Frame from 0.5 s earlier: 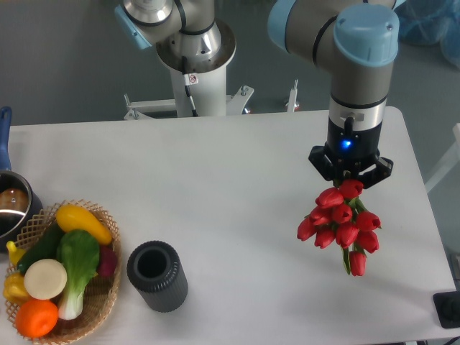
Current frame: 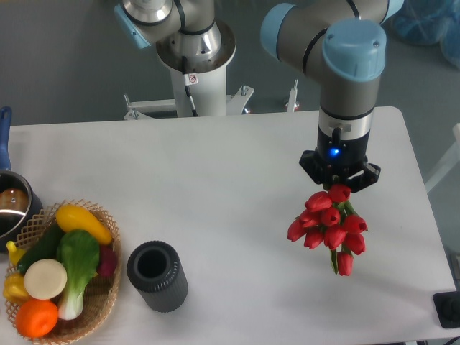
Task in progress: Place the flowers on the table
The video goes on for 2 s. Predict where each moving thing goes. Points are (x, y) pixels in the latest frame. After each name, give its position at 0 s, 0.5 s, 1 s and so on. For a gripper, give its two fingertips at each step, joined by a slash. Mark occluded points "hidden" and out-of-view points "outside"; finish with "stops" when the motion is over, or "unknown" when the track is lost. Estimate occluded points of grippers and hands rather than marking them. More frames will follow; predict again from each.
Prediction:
red tulip bouquet: (329, 226) (305, 245) (274, 270) (267, 265) (267, 265)
gripper: (337, 197)/(335, 197) (318, 209)/(316, 208) (301, 235)/(287, 229) (311, 237)/(274, 221) (332, 203)/(288, 190)

